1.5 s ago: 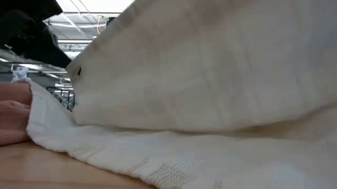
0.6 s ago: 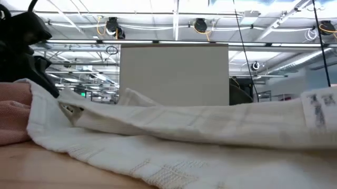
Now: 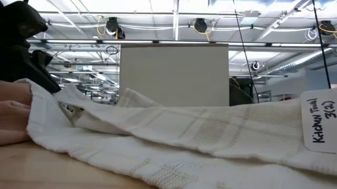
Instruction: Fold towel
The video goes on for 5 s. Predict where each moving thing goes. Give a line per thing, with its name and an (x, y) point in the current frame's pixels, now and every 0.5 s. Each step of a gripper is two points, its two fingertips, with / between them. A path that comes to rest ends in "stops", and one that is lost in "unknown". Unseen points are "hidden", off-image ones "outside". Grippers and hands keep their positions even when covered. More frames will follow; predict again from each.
robot's left gripper: (58, 90)/(54, 91) (59, 90)/(54, 90) (62, 90)/(58, 90) (62, 90)/(58, 90) (62, 90)/(58, 90) (62, 90)/(58, 90) (56, 85)/(49, 85) stops

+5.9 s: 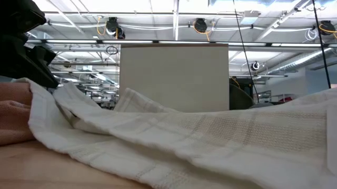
cream plaid kitchen towel: (201, 140) (201, 139) (200, 139) (199, 138) (199, 137) (199, 136) (197, 130) (199, 136) stops

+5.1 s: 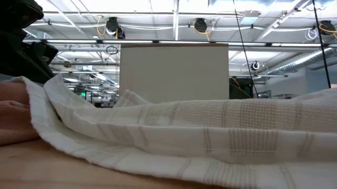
cream plaid kitchen towel: (199, 135) (199, 126) (199, 128) (197, 131) (197, 131) (194, 129) stops
robot's left gripper: (55, 82)/(48, 82) (54, 56)/(45, 55) (71, 72)/(54, 79) (73, 74)/(60, 78) (64, 81)/(57, 84) (57, 50)/(57, 50) (42, 74)/(42, 74) (45, 87)/(40, 89) (26, 84)/(3, 87) (32, 79)/(8, 82) (31, 80)/(7, 83)

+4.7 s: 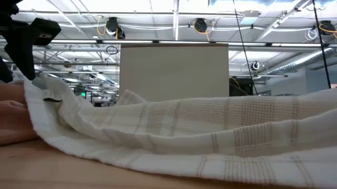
robot's left gripper: (31, 80)/(7, 83) (31, 80)/(7, 83) (31, 80)/(7, 83) (31, 80)/(7, 83) (31, 80)/(7, 83) (33, 76)/(9, 79) (46, 66)/(25, 68) (58, 83)/(41, 88) (40, 91)/(39, 91) (25, 84)/(24, 84) (30, 90)/(10, 94)

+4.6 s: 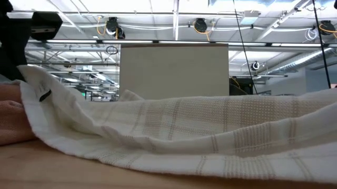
cream plaid kitchen towel: (189, 129) (188, 129) (188, 129) (194, 129) (201, 127) (202, 127) (205, 125) (199, 98) (176, 39) (195, 26) (199, 24)
robot's left gripper: (27, 84)/(23, 85) (24, 93)/(2, 97) (11, 77)/outside (28, 103)/(4, 111) (61, 83)/(49, 92) (64, 85)/(53, 93) (63, 94)/(62, 95) (85, 27)/(85, 28) outside outside outside

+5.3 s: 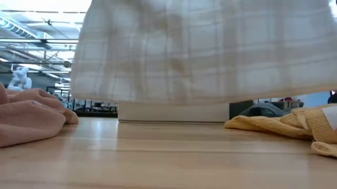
cream plaid kitchen towel: (205, 29) (197, 50) (179, 70) (181, 111) (184, 122) (196, 117) (199, 117) (199, 116) (199, 113) (199, 112) (193, 110)
robot's left gripper: outside outside (7, 34)/(6, 33) outside outside outside outside outside (291, 15)/outside (296, 10)/(297, 9) outside
robot's right gripper: outside outside outside outside outside outside outside (305, 8)/(305, 8) (284, 3)/(284, 3) (288, 3)/(287, 3) outside/(316, 55)

